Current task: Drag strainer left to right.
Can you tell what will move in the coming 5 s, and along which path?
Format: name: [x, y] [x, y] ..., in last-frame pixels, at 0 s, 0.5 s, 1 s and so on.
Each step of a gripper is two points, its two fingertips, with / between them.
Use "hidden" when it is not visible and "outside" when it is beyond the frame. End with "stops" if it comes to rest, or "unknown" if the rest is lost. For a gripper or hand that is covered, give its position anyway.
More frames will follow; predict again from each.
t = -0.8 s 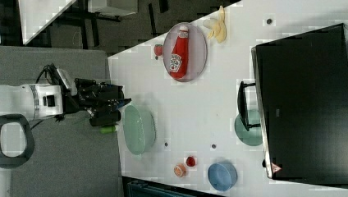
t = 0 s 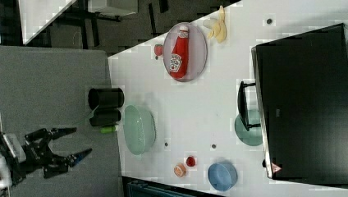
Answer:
green oval strainer: [139, 130] [139, 130] [139, 130] [140, 129] [142, 127] [145, 125] [155, 122] [166, 118] [178, 115] [190, 115] [198, 116]
black robot gripper: [77, 129]/[92, 149] [97, 127]/[107, 147] [117, 125]/[123, 145] [135, 123]/[138, 142] [145, 118]/[148, 138] [154, 114]/[158, 134] [164, 110]/[168, 131] [175, 106]/[178, 130] [185, 102]/[188, 128] [198, 101]/[201, 128] [205, 102]/[209, 128]

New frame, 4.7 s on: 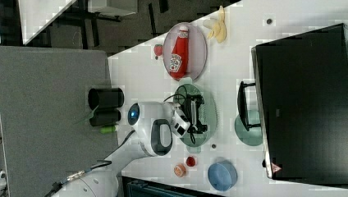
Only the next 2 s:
green oval strainer: [195, 115] [200, 116] [205, 117] stops
black robot gripper: [203, 101]/[207, 128] [207, 102]/[210, 128] [210, 104]/[214, 128] [173, 114]/[180, 139] [110, 130]/[122, 156]

